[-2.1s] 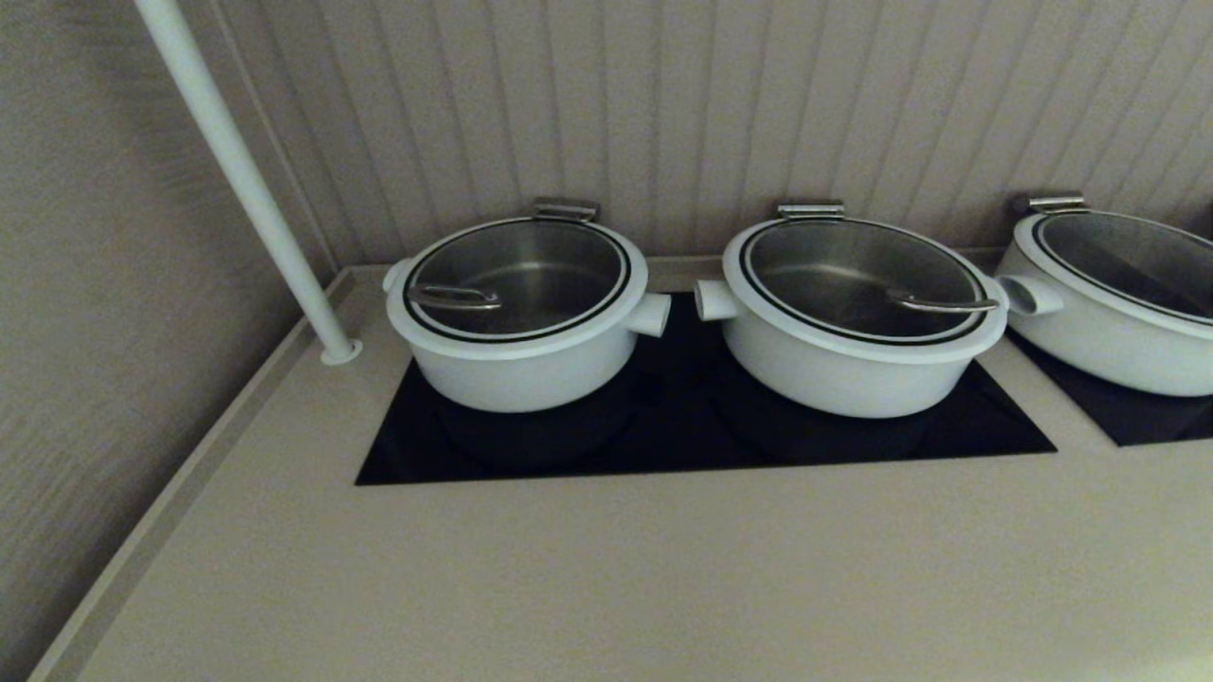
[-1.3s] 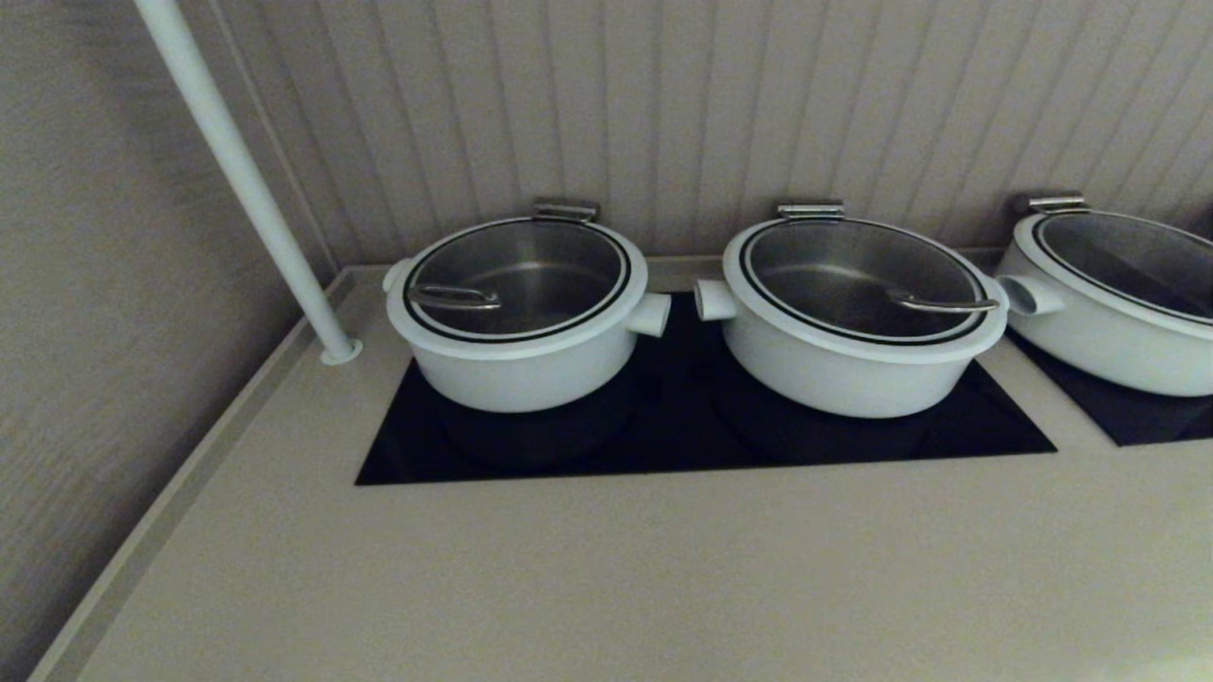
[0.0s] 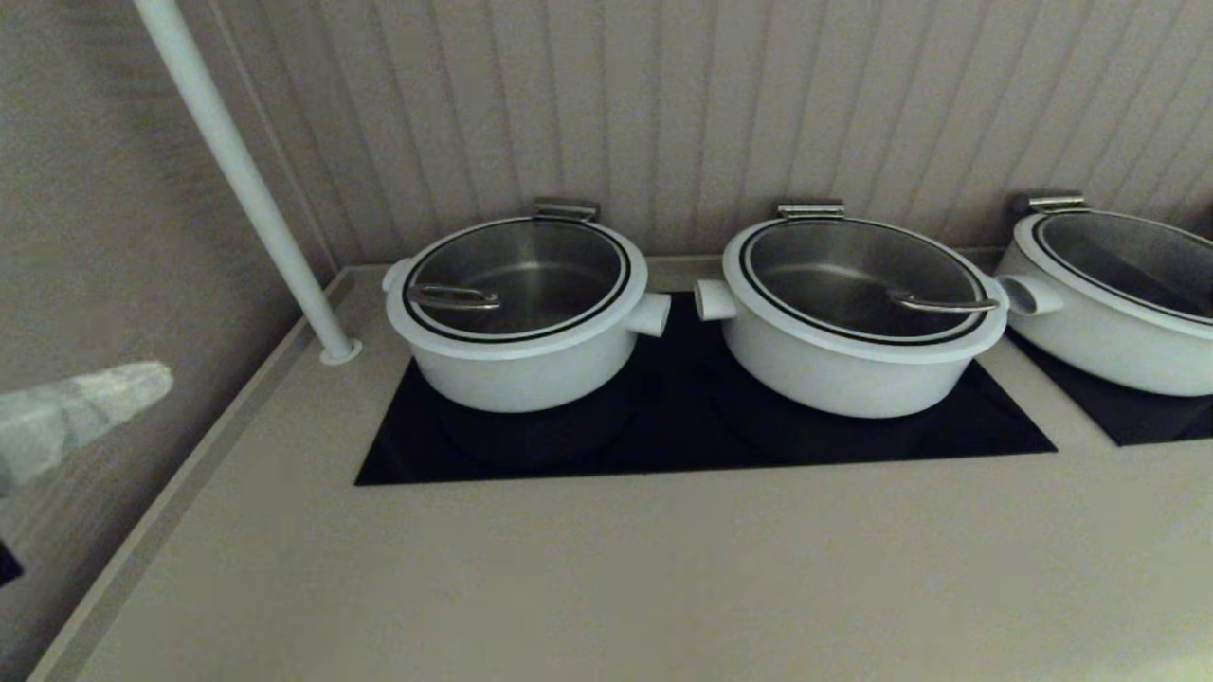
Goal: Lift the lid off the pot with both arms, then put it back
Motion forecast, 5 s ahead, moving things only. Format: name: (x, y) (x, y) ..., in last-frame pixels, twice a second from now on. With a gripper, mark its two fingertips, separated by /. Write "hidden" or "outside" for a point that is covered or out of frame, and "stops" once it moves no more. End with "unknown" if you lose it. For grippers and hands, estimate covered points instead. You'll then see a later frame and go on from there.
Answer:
robot's left gripper: (176, 369)/(179, 370) (346, 363)/(348, 365) (419, 378)/(422, 379) (438, 355)/(440, 355) (456, 333)/(458, 333) (463, 309)/(465, 309) (462, 291)/(464, 291) (458, 256)/(461, 256) (456, 247)/(459, 248) (460, 254)/(463, 255) (464, 264)/(467, 264)

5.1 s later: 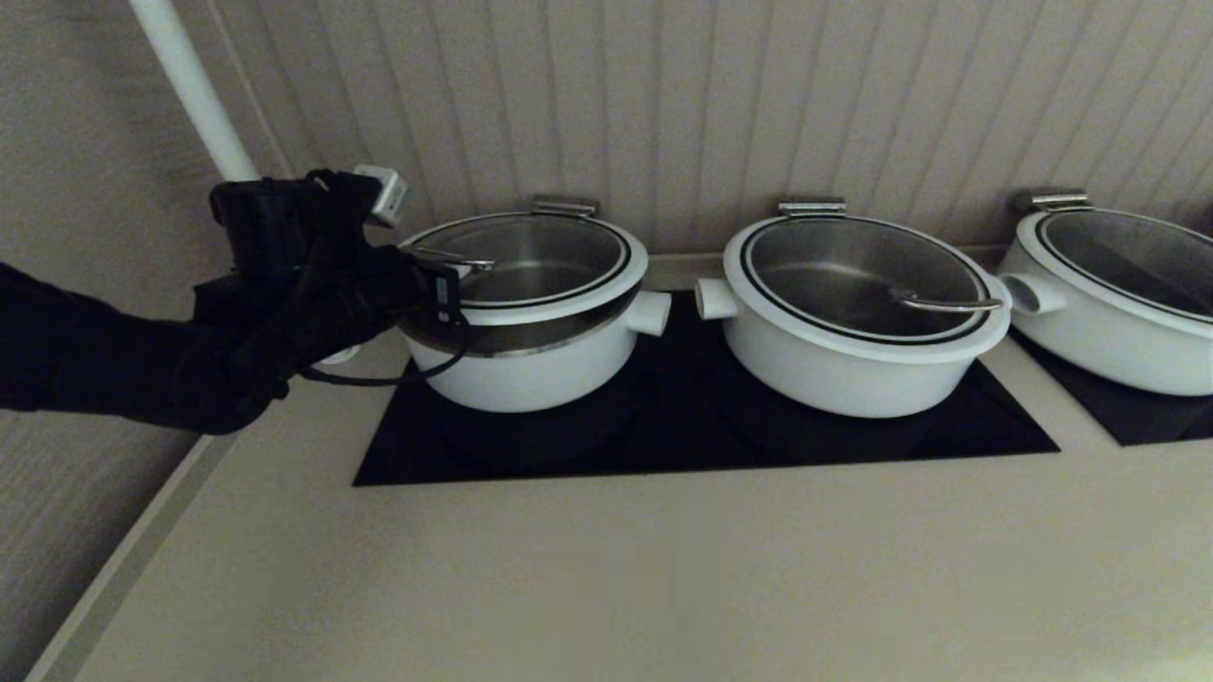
glass lid with white rim: (516, 265) (516, 262) (516, 263) (509, 259) (503, 255) (500, 253) stops
robot's right gripper: outside (1140, 498)/(1143, 494) (930, 472)/(931, 468) (745, 434)/(746, 430) (650, 397)/(652, 393) (629, 370)/(631, 366) (610, 368)/(612, 365) (610, 361)/(612, 358) (599, 333)/(601, 330) (583, 312)/(585, 310) (574, 325)/(576, 323)

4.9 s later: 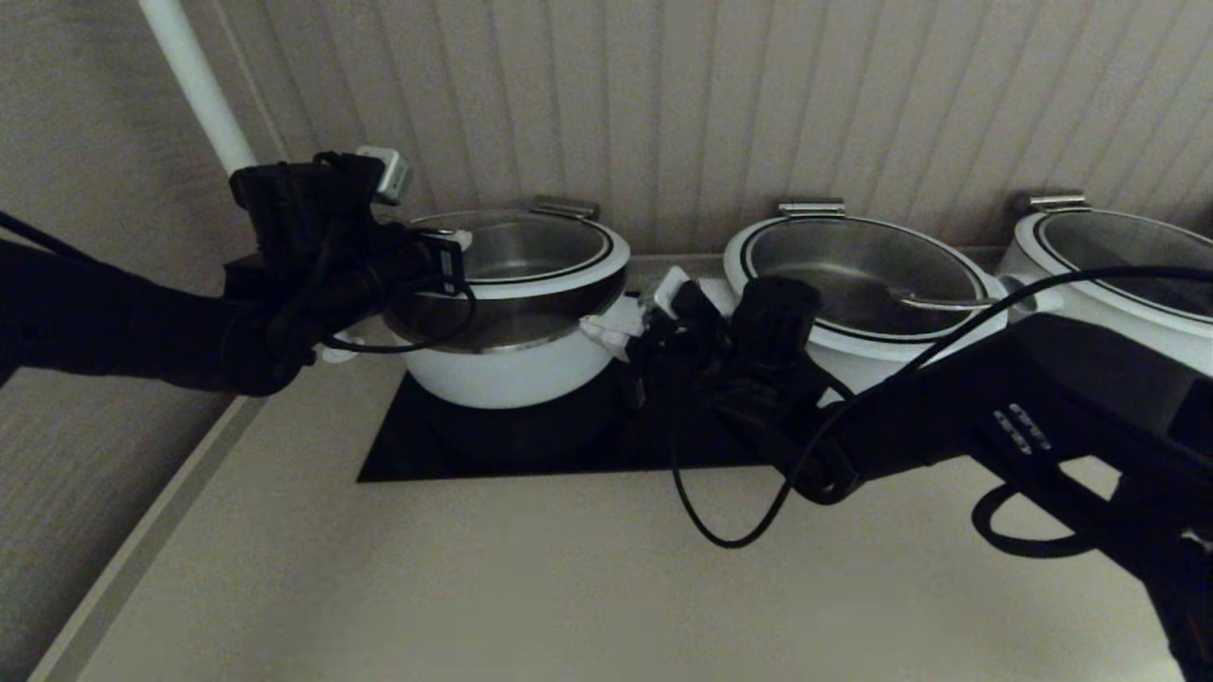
robot's left gripper: (460, 245)/(462, 245) (460, 247)/(462, 247) (460, 247)/(462, 247) (459, 246)/(462, 246) (459, 246)/(462, 247) (458, 249)/(461, 250) (455, 266)/(457, 266) (448, 271)/(450, 271) (436, 272)/(438, 273) (426, 270)/(428, 270) (409, 259)/(412, 259)
robot's right gripper: (575, 326)/(577, 323) (568, 305)/(570, 302) (564, 299)/(566, 296) (560, 286)/(562, 284) (562, 284)/(564, 282) (565, 274)/(567, 272) stops

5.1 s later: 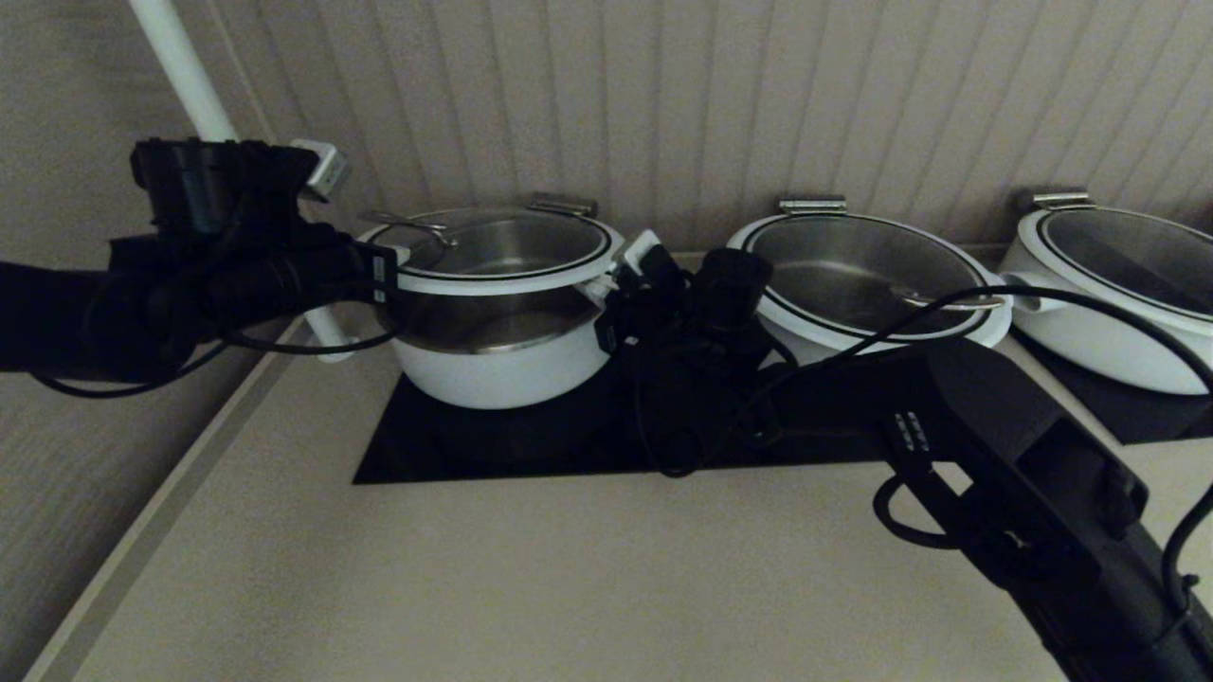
robot's left gripper: (402, 256)/(405, 256) (383, 245)/(386, 245) (364, 245)/(366, 245) (339, 271)/(342, 272) (327, 307)/(330, 308) (338, 309)/(341, 310) (362, 313)/(365, 314) (379, 291)/(382, 291) (400, 284)/(403, 284) (397, 287)/(400, 287) (410, 282)/(413, 282)

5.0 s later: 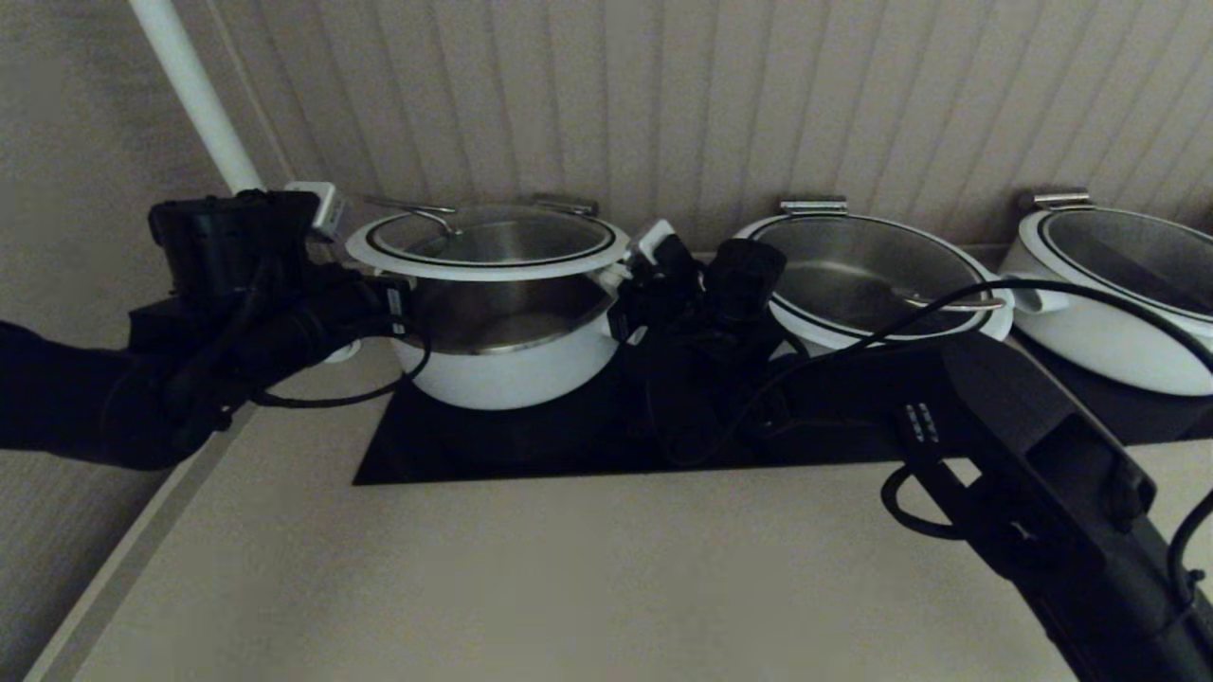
robot's left gripper: (410, 282)/(413, 282) (427, 276)/(430, 276) (437, 283)/(440, 283) (441, 288)/(444, 288) (444, 279)/(446, 279) (448, 268)/(450, 268) (449, 265)/(451, 265) (449, 266)/(452, 266) (451, 256)/(454, 256) stops

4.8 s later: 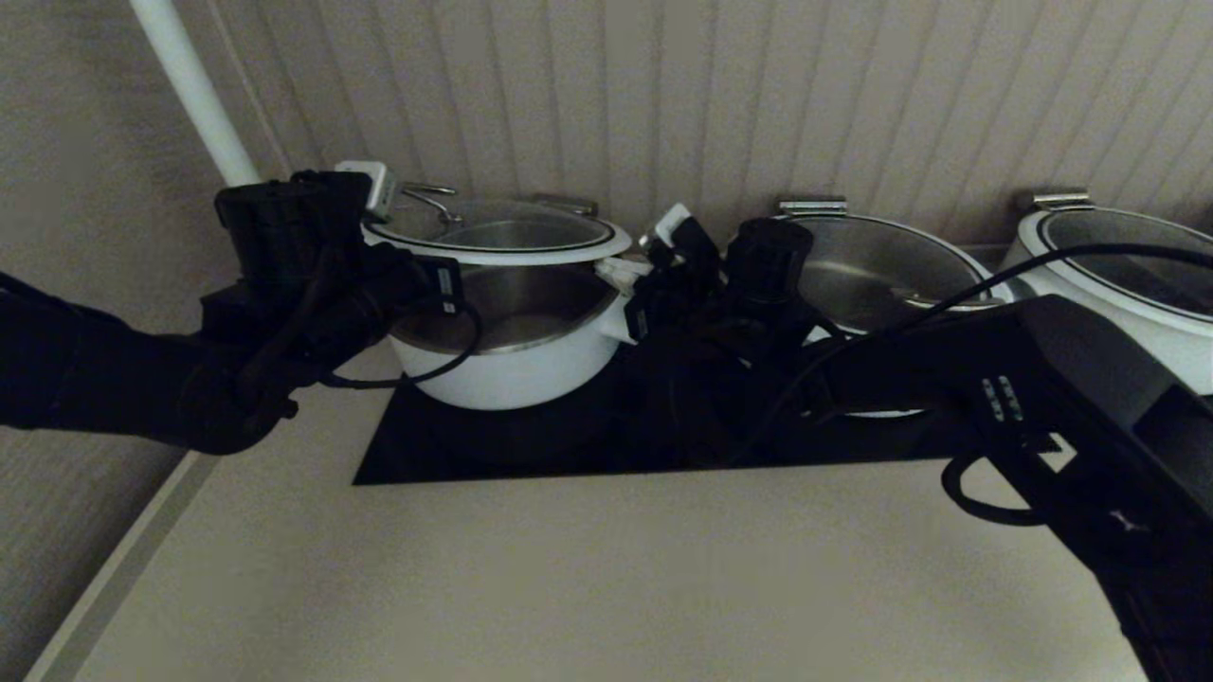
robot's right gripper: (593, 263)/(595, 261) (604, 276)/(606, 274) (617, 286)/(619, 283) (636, 279)/(638, 277) (694, 289)/(696, 286) (810, 282)/(813, 280) (885, 283)/(889, 281) (928, 278)/(932, 276) (982, 337)/(986, 335) (1020, 408)/(1025, 406) (1039, 504)/(1044, 501)

